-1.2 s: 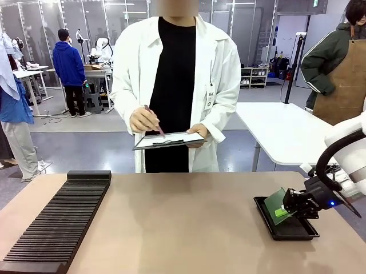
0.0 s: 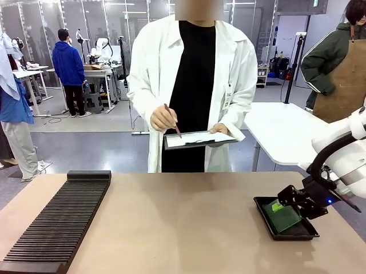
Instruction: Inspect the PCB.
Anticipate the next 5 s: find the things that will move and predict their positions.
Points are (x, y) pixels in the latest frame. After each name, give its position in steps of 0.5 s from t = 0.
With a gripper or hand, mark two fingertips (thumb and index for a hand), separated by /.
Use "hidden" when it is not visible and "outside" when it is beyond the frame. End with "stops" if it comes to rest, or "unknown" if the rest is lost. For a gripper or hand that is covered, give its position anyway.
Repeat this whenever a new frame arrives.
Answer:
hand on the left: (176, 120)/(175, 126) (171, 122)/(170, 126) (165, 123)/(165, 127) (156, 123)/(157, 129) (157, 126)/(159, 132) (168, 126)/(169, 132) (186, 128)/(184, 131) (188, 131)/(182, 135) (171, 131)/(165, 138) (161, 126)/(157, 135) (155, 126)/(150, 135)
hand on the right: (210, 132)/(210, 144) (210, 135)/(213, 145) (210, 138)/(216, 146) (200, 136)/(205, 144) (197, 135)/(202, 144) (200, 134)/(204, 143) (208, 131)/(209, 142) (216, 132)/(217, 143) (217, 135)/(220, 144) (205, 133)/(208, 142) (198, 133)/(201, 142)
robot's right gripper: (295, 218)/(274, 206) (302, 206)/(279, 195) (303, 204)/(280, 193) (303, 204)/(280, 193) (303, 204)/(280, 193) (304, 187)/(284, 171) (355, 176)/(348, 144) (365, 182)/outside stops

